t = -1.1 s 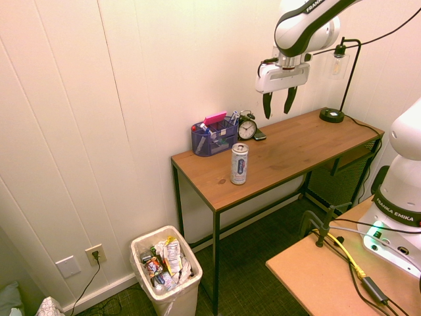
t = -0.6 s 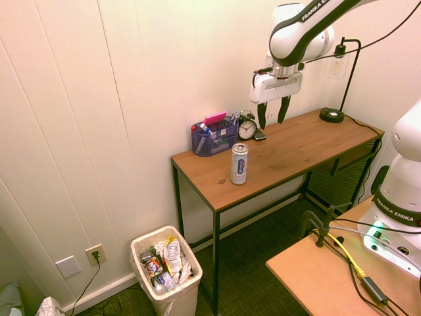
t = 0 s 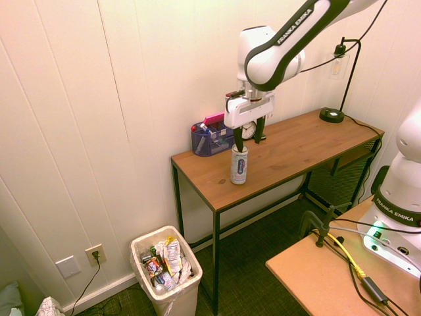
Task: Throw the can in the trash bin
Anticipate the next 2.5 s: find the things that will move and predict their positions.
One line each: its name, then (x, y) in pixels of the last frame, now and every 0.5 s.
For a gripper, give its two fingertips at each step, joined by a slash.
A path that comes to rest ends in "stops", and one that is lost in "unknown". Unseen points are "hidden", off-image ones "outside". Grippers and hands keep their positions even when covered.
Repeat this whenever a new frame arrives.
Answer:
silver drink can: (239, 164) (239, 164) (239, 164) (234, 165) (209, 170) (184, 176)
robot gripper: (241, 152)/(257, 144) (238, 156)/(254, 147) (235, 159)/(251, 151) (228, 163)/(243, 155) (202, 169)/(217, 160) (177, 175)/(191, 165)

